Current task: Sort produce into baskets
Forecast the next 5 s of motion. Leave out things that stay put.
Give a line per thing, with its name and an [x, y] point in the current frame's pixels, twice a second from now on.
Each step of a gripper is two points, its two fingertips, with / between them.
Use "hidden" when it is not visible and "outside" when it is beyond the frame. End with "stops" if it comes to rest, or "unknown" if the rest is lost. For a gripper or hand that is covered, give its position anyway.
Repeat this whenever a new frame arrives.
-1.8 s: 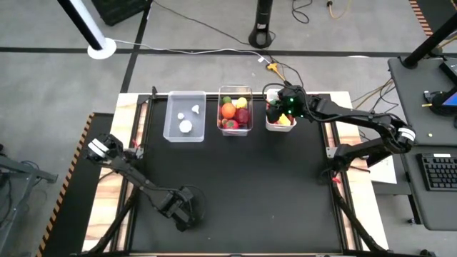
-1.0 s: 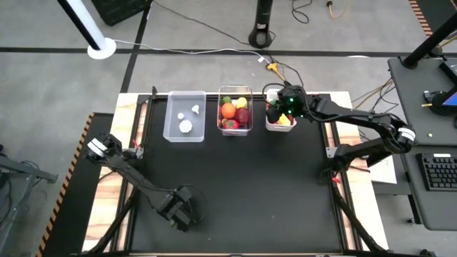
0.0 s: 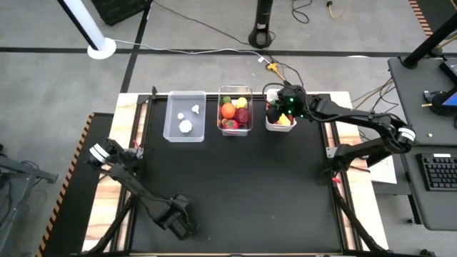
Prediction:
robot's left gripper: [173, 222]/[174, 222] [188, 194]/[188, 194] [191, 125]/[191, 125] [181, 107]/[181, 107] [179, 106]/[183, 107] [183, 132]/[186, 136] [171, 196]/[173, 202] [178, 224]/[180, 230] [180, 222]/[183, 232] [181, 220]/[184, 231] [182, 222]/[183, 224]

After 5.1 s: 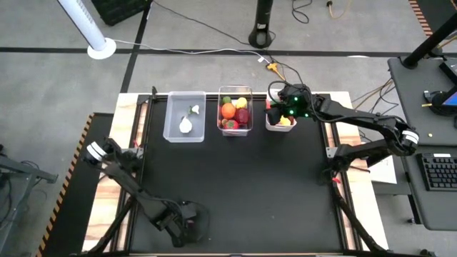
purple shallot: hidden [198, 196] hidden hidden hidden [193, 115] stops
robot's left gripper: [184, 222]/[184, 225] [195, 196]/[196, 199] [196, 138]/[198, 140] [185, 110]/[187, 111] [184, 110]/[189, 114] [184, 110]/[189, 115] [171, 122]/[173, 125] [154, 119]/[152, 126] [166, 127]/[165, 135] [180, 136]/[179, 144] [182, 138]/[183, 147]
robot's right gripper: [264, 110]/[270, 107] [263, 111]/[269, 108] [263, 112]/[268, 110] [264, 111]/[269, 109] [264, 111]/[269, 109] [262, 114]/[266, 111] [260, 112]/[263, 107] [267, 124]/[268, 116] [284, 132]/[283, 123] [294, 139]/[293, 130] [292, 140]/[291, 131]

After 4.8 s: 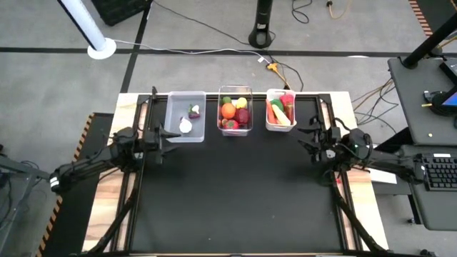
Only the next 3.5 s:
robot's right gripper: [292, 140]/[292, 131] [292, 140]/[291, 132] [295, 142]/[293, 134] [286, 148]/[287, 140] [284, 152]/[285, 144] stops

